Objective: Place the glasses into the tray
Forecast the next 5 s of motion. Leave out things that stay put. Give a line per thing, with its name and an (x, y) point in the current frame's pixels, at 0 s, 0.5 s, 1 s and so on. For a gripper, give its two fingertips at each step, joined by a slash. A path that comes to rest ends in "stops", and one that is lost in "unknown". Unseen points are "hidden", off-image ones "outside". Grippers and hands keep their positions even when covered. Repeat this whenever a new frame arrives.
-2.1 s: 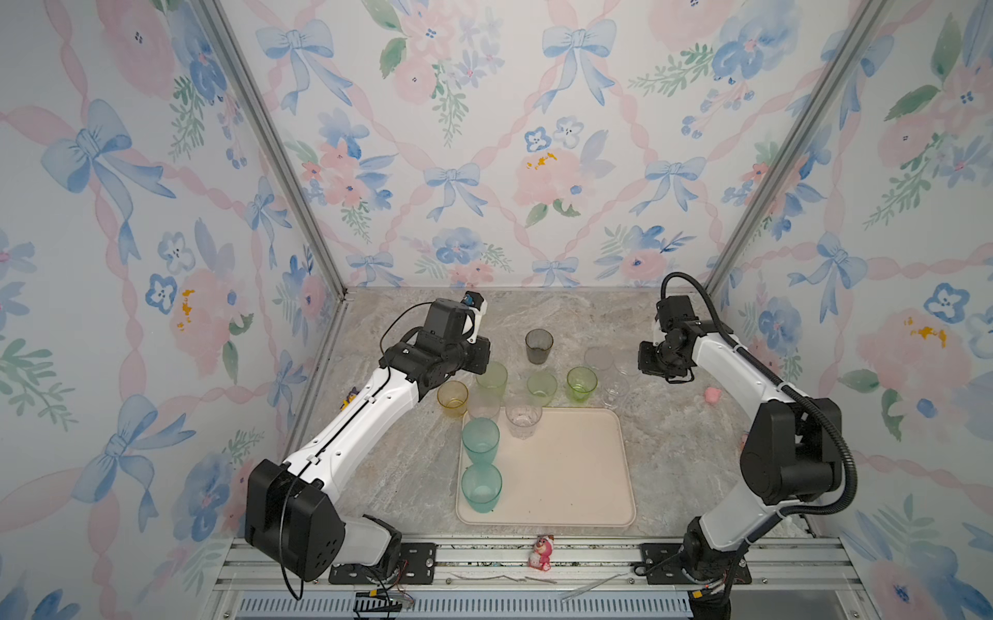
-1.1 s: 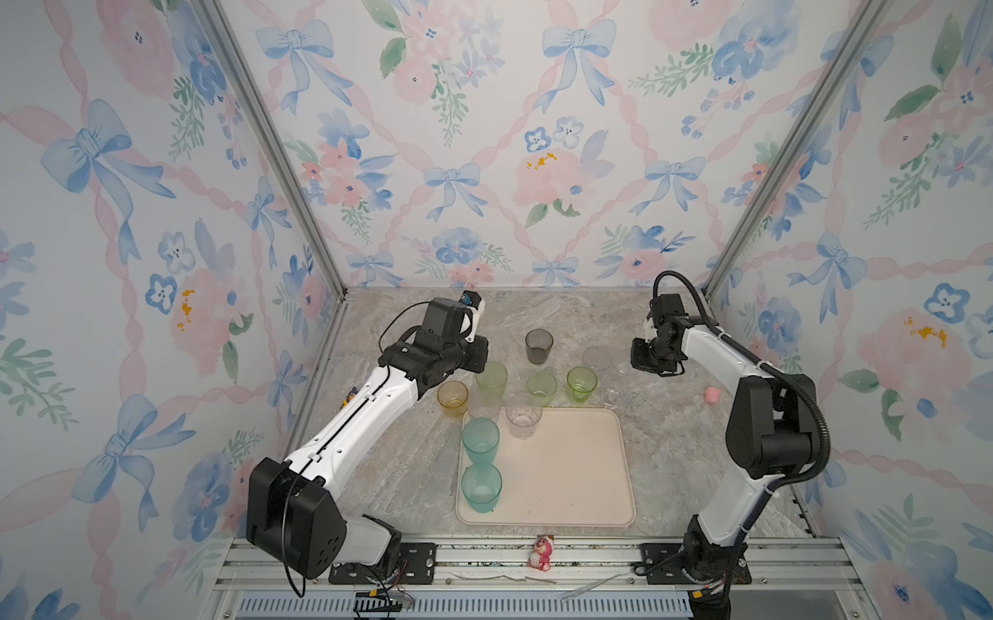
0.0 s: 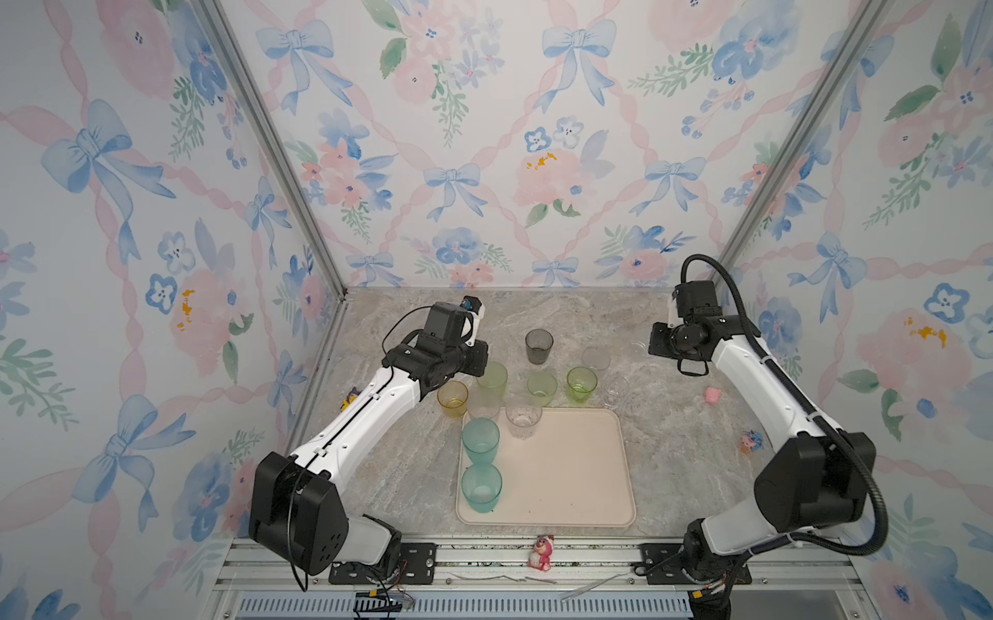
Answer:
small clear glass: (641, 350) (594, 401) (569, 413) (557, 417) stops
robot's left gripper: (480, 350)/(486, 352) (479, 350)/(485, 351) (479, 350)/(486, 352) (476, 352)/(483, 353) (472, 353)/(479, 354) (472, 353)/(478, 354) (472, 353)/(479, 355) (474, 354)/(480, 355) (534, 337)/(538, 339) (573, 343)/(579, 347) (584, 349)/(590, 353)
robot's right gripper: (658, 345)/(659, 345) (612, 393)/(613, 393) (585, 414)/(586, 414) (573, 412)/(574, 412) (568, 412)/(569, 412) (567, 410)/(568, 409) (566, 411)/(570, 410) (562, 400)/(577, 395) (626, 356)/(643, 357) (637, 363)/(654, 365) (635, 365)/(649, 368)

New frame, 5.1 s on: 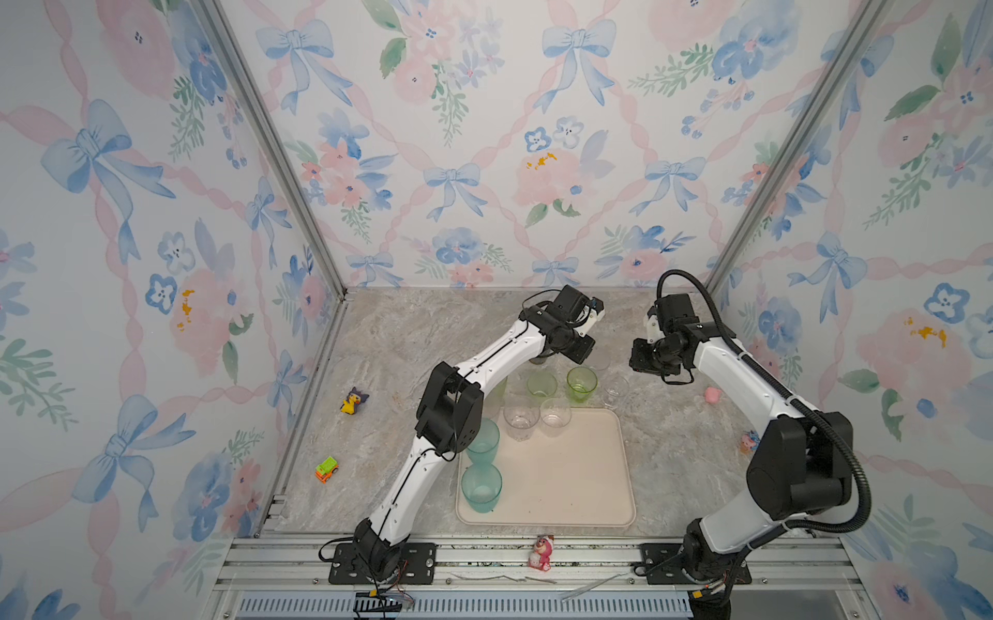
frosted clear glass: (597, 361) (597, 361) (597, 361) (596, 360) (594, 357) (595, 368) (603, 396) (604, 418) (590, 422) stops
robot's left gripper: (584, 349)/(590, 353) (577, 348)/(582, 351) (558, 335)/(563, 338) (546, 337)/(551, 340) (538, 338)/(543, 341) (519, 344)/(524, 346) (497, 347)/(503, 349) (494, 345)/(499, 347) stops
robot's right gripper: (630, 363)/(643, 366) (610, 357)/(619, 358) (603, 358)/(611, 359) (601, 356)/(607, 357) (604, 358)/(605, 358) (607, 343)/(609, 343) (629, 359)/(631, 359) (619, 420)/(620, 420) (606, 418)/(607, 418) stops

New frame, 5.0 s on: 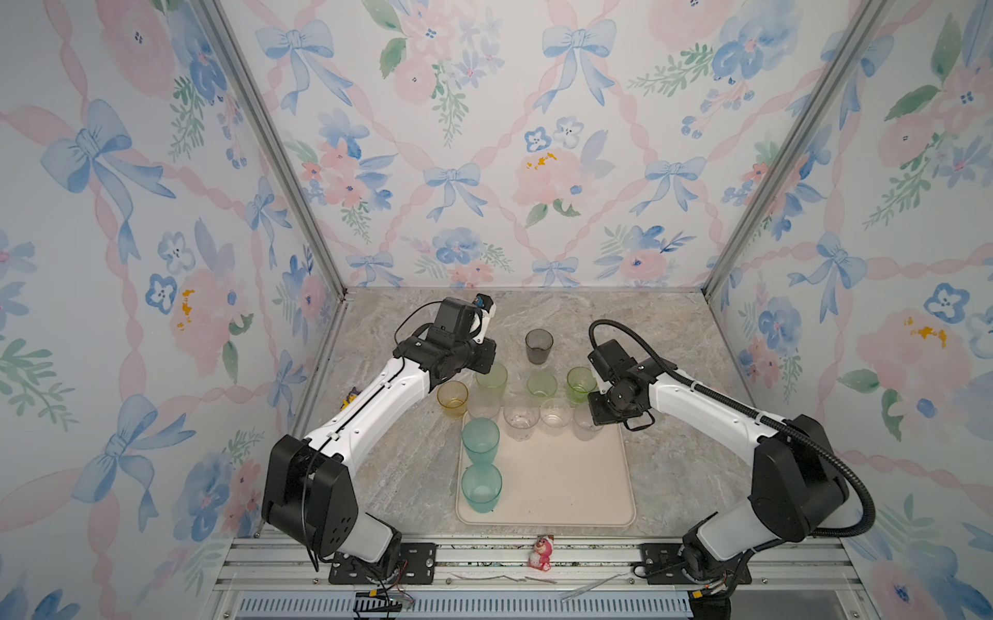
tall pale green glass: (492, 381) (492, 381) (492, 381) (492, 381) (492, 381) (492, 381) (492, 381) (492, 381) (492, 379) (491, 365) (507, 360)
robot's left gripper: (487, 348)/(493, 350) (487, 348)/(493, 350) (485, 354)/(491, 356) (474, 357)/(481, 358) (474, 356)/(482, 358) (474, 366)/(482, 368) (475, 367)/(483, 369) (476, 369)/(482, 371) (480, 370)/(481, 370) (478, 360)/(479, 360) (495, 332)/(496, 332)
robot's right gripper: (602, 416)/(603, 415) (598, 412)/(612, 410) (639, 382)/(650, 382) (635, 385)/(645, 385) (632, 384)/(641, 384) stops

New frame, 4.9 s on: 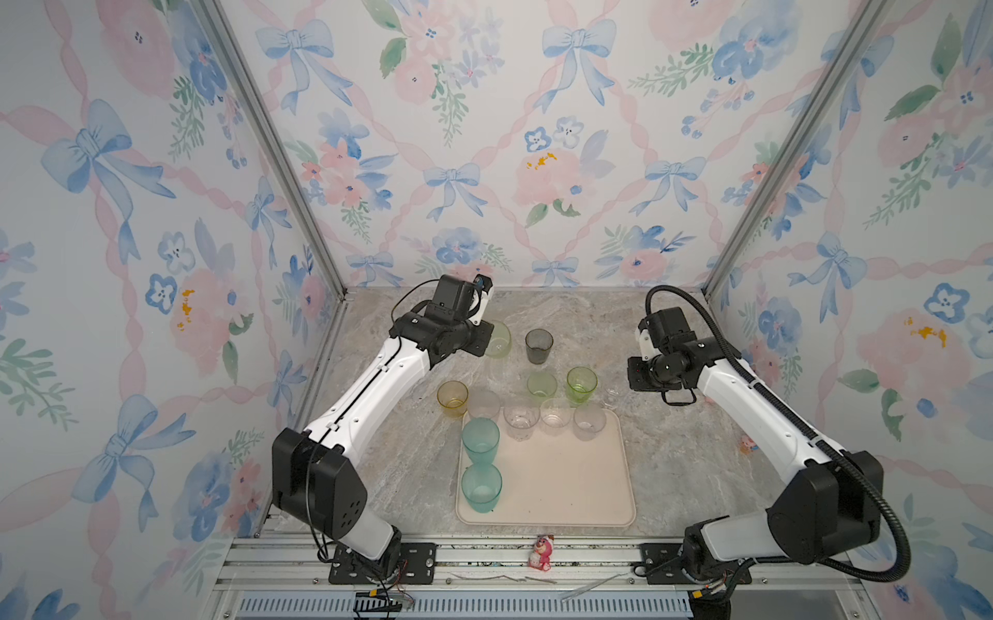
tall pale green glass: (495, 341) (538, 411) (527, 453) stops
robot's left gripper: (482, 332)/(483, 333) (530, 395)/(531, 395) (521, 438)/(522, 439) (520, 437)/(520, 438) (518, 437)/(519, 438) (517, 436)/(517, 436) (516, 434)/(517, 436) (513, 429)/(516, 433) (520, 419)/(524, 423) (514, 360)/(520, 365) (513, 349)/(521, 353)

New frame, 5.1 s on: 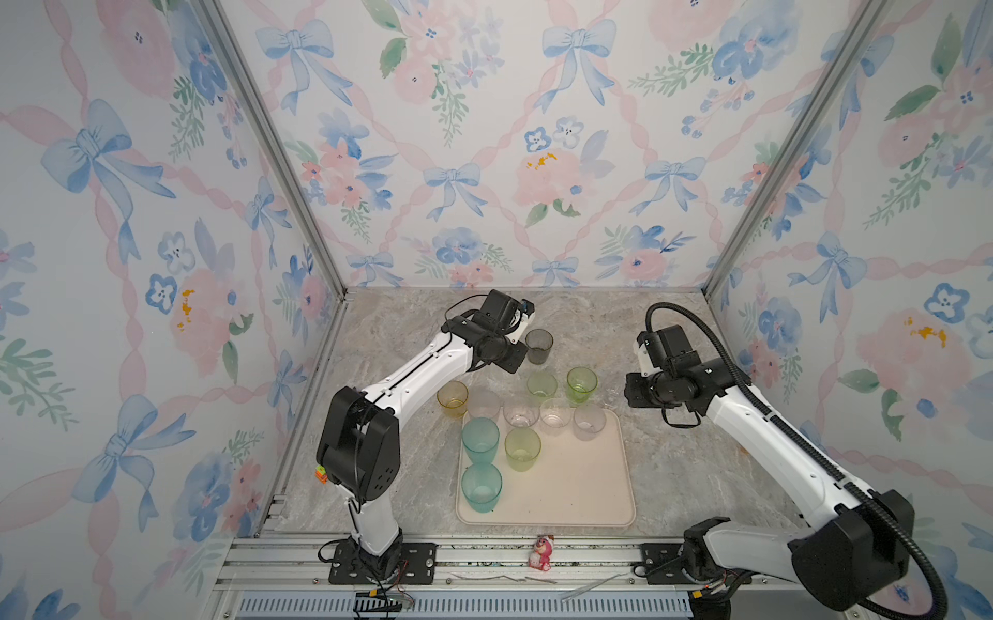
short pale green glass: (540, 386) (540, 386) (540, 386) (540, 386) (541, 385) (540, 378) (543, 383) (555, 421) (566, 459) (563, 456) (559, 453)
robot's left gripper: (513, 353)/(521, 357) (520, 361)/(527, 365) (528, 370)/(535, 375) (530, 375)/(535, 379) (533, 377)/(536, 378) (534, 373)/(534, 374) (529, 338)/(529, 339) (563, 409)/(564, 410) (561, 444)/(561, 445) (556, 443)/(557, 443) (554, 440)/(555, 441)

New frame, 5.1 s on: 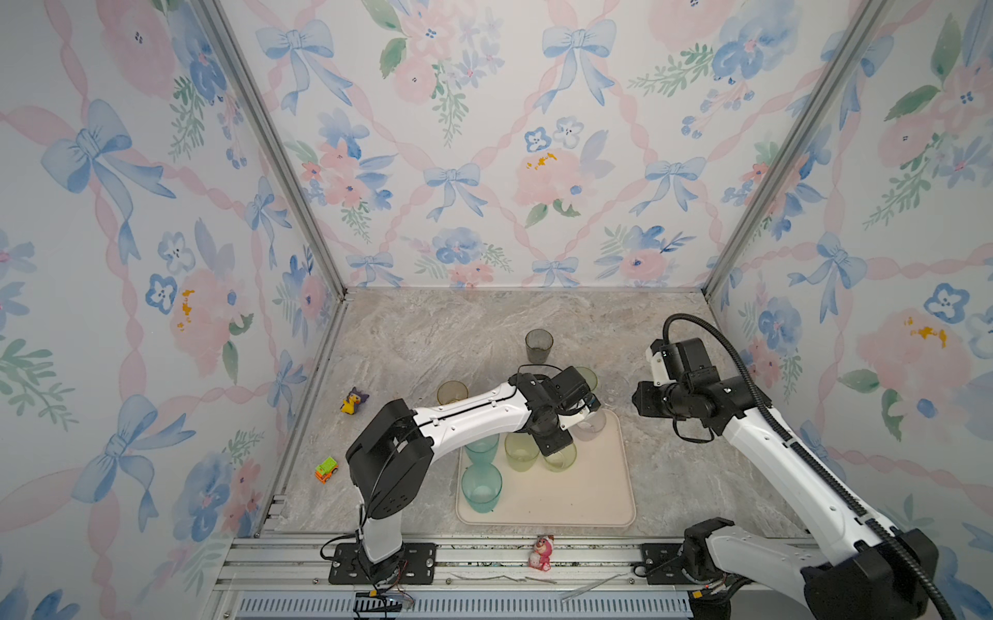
bright green glass: (580, 383) (580, 383) (580, 383) (580, 383) (580, 383) (580, 383) (580, 383) (576, 380) (578, 374) (603, 392) (618, 451)
robot's left gripper: (554, 439)/(554, 440) (553, 437)/(555, 440) (551, 434)/(554, 439) (549, 400)/(553, 404) (489, 355)/(496, 357) (489, 352)/(496, 354) (485, 350)/(492, 352) (483, 350)/(490, 351) (482, 357)/(489, 359) stops
robot's right gripper: (634, 399)/(647, 400) (633, 400)/(647, 401) (634, 399)/(648, 400) (629, 394)/(642, 395) (601, 376)/(611, 376) (589, 372)/(598, 371) (587, 374)/(594, 373) (587, 373)/(588, 373) (586, 362)/(587, 362) (624, 393)/(625, 393) (631, 455)/(632, 455)

